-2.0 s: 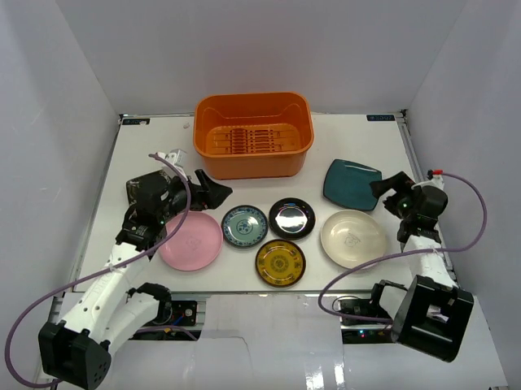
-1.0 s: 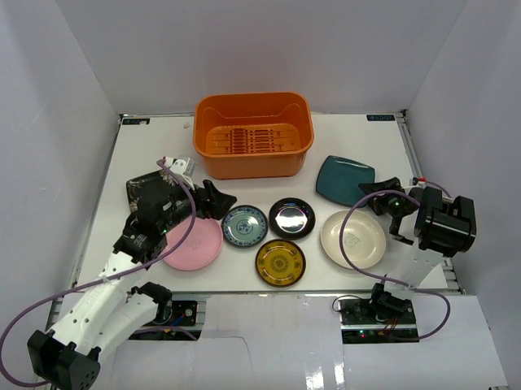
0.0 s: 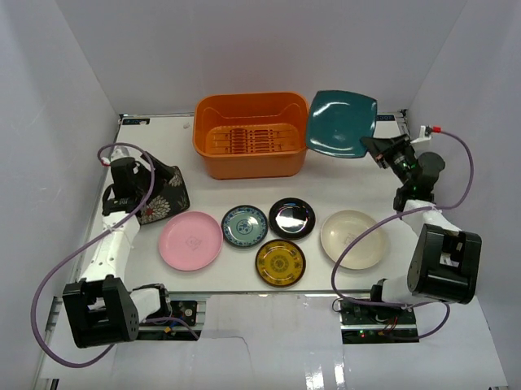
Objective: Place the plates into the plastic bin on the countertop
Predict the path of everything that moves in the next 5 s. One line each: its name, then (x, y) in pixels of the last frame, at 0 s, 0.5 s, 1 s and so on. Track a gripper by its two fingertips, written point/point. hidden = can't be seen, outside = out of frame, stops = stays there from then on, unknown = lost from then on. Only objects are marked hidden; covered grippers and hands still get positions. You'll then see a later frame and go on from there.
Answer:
teal square plate: (341, 124) (262, 105) (257, 130) (258, 136) (259, 141) (259, 141) (259, 141) (259, 141) hidden hidden hidden
black floral square plate: (158, 195) (158, 195) (158, 195) (163, 192) (167, 187) (161, 173) (182, 126) (237, 99) (258, 131) (258, 136) (260, 138)
robot's left gripper: (158, 187)/(173, 169) (112, 214)/(127, 193) (123, 224)/(136, 206) (135, 207)/(142, 198) (147, 202)/(148, 200) (145, 195)/(146, 194) (152, 151)/(153, 150) (218, 97)/(219, 97) (236, 132)/(237, 131) (233, 135)/(247, 123) (210, 93)/(232, 88)
robot's right gripper: (361, 137)/(362, 138) (286, 108)/(287, 108) (274, 129)/(277, 131) (265, 119)/(280, 127) (257, 148)/(270, 150) (271, 163)/(284, 160) (315, 187)/(317, 187) (324, 197)/(328, 197) (330, 203)/(335, 203) (328, 208)/(345, 210) (324, 211)/(346, 213)

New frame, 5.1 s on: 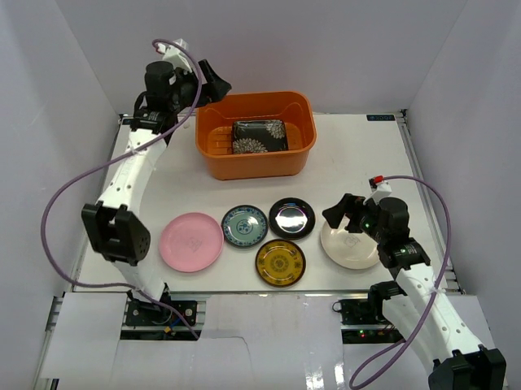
pink round plate: (190, 241) (190, 241) (190, 241) (183, 215) (183, 181) (223, 132) (248, 111) (257, 124) (261, 136) (261, 137) hidden
cream round plate: (353, 239) (353, 239) (353, 239) (353, 239) (353, 239) (353, 238) (355, 229) (371, 203) (333, 156) (267, 87) (255, 135)
robot's left gripper: (207, 91)/(229, 86) (164, 217)/(184, 202) (153, 257)/(170, 240) (164, 250)/(164, 250) (154, 202)/(154, 202) (192, 146)/(192, 146) (219, 123)/(219, 123) (229, 128)/(230, 128) (227, 124)/(241, 119) (204, 171)/(220, 168) (212, 230)/(227, 224)
robot's right gripper: (324, 211)/(345, 213) (313, 219)/(331, 218) (311, 221)/(327, 219) (309, 220)/(325, 218) (329, 210)/(350, 214) (334, 212)/(355, 220) (334, 204)/(348, 208) (342, 195)/(342, 195) (331, 146)/(331, 146) (251, 106)/(251, 106) (236, 137)/(249, 123)

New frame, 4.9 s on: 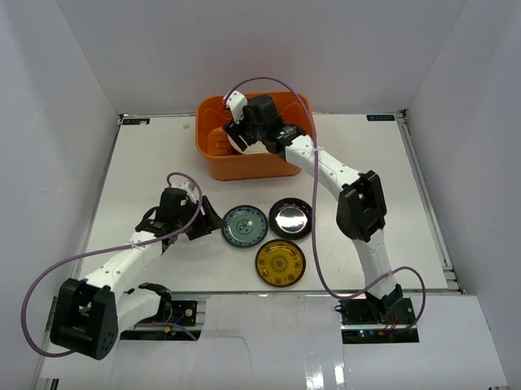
glossy black round plate: (291, 219) (298, 217) (298, 217) (293, 216) (300, 193) (289, 143) (269, 139) (261, 137) stops
blue patterned round plate: (244, 226) (250, 226) (239, 222) (226, 226) (233, 227) (231, 227) (233, 227) (233, 224) (243, 194) (258, 147) (261, 133)
robot's left gripper: (211, 230)/(226, 224) (228, 232)/(228, 232) (221, 206)/(221, 206) (222, 185)/(224, 184) (197, 238)/(216, 230) (208, 237)/(223, 229) (212, 232)/(215, 231) (211, 230)/(212, 229) (220, 200)/(220, 200) (236, 140)/(237, 140) (238, 132)/(239, 132)
robot's right gripper: (234, 138)/(246, 123) (311, 186)/(325, 184) (315, 219)/(327, 223) (313, 219)/(313, 219) (322, 196)/(322, 196) (307, 122)/(307, 122) (278, 128)/(283, 129) (290, 142)/(307, 142) (306, 247)/(319, 246) (300, 263)/(311, 261) (301, 265)/(307, 265)

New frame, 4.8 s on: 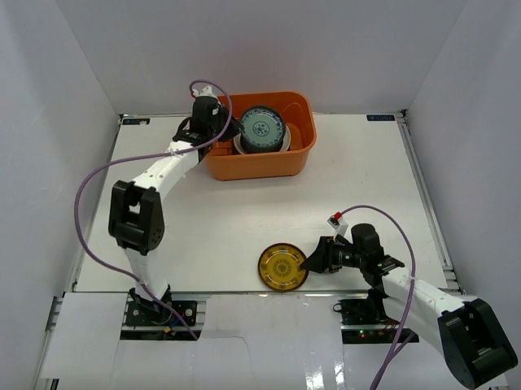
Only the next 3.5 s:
blue patterned round plate: (262, 128) (260, 140) (260, 140) hidden (260, 141) hidden hidden hidden
yellow patterned round plate: (283, 266) (283, 266) (277, 235) (266, 155) (258, 118) (259, 135) (260, 140) (260, 140)
robot's left gripper: (241, 127)/(242, 127) (227, 133)/(243, 126) (200, 129)/(222, 123) (189, 203)/(212, 201) (193, 199)/(216, 202) (192, 197)/(215, 200) (189, 184)/(214, 187) unknown
robot's right gripper: (300, 265)/(308, 264) (302, 264)/(305, 264) (302, 253)/(302, 253) (289, 157)/(289, 157) (277, 110)/(277, 110) (270, 115)/(291, 117) (309, 180)/(330, 175) unknown

